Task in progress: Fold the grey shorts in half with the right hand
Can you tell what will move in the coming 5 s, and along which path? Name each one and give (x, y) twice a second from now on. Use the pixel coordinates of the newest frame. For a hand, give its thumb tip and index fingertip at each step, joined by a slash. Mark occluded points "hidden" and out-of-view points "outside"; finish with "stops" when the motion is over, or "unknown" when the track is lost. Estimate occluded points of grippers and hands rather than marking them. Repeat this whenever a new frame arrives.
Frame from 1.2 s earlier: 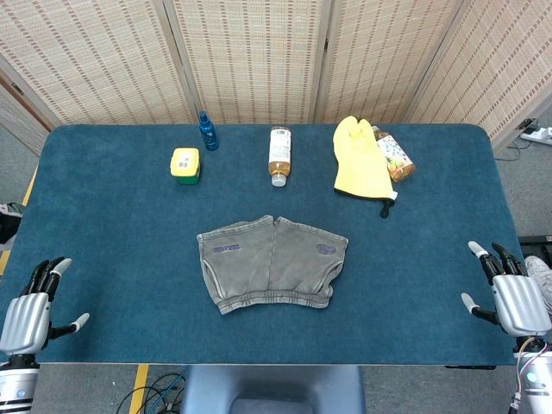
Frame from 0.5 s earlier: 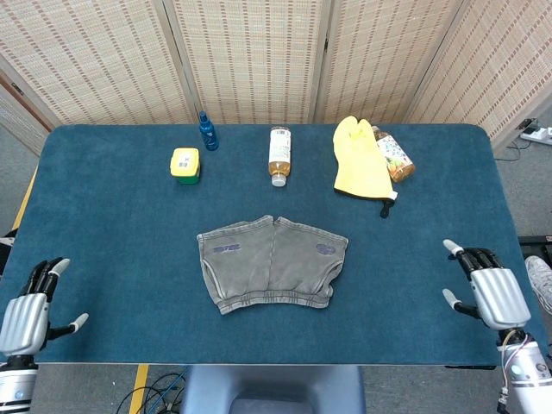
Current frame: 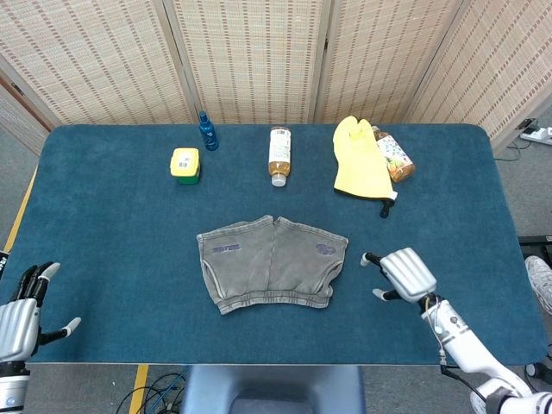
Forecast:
grey shorts: (272, 263) (272, 263) (273, 262) (301, 263) (322, 264) (303, 264) (298, 266) stops
left robot hand: (79, 319)/(59, 264) (73, 323)/(52, 269) (72, 324)/(50, 271) (75, 323)/(53, 269) (74, 323)/(52, 268) (65, 326)/(41, 273) (64, 328)/(41, 275) (61, 330)/(38, 277) (62, 329)/(38, 275) (71, 323)/(49, 269) (84, 318)/(66, 264)
right robot hand: (374, 292)/(362, 263) (342, 285)/(328, 256) (338, 273)/(329, 258) (363, 266)/(352, 248) (368, 263)/(355, 244) (310, 274)/(293, 260) (293, 286)/(275, 274) (286, 290)/(262, 271) (299, 281)/(268, 247) (354, 265)/(334, 224) (425, 271)/(417, 229)

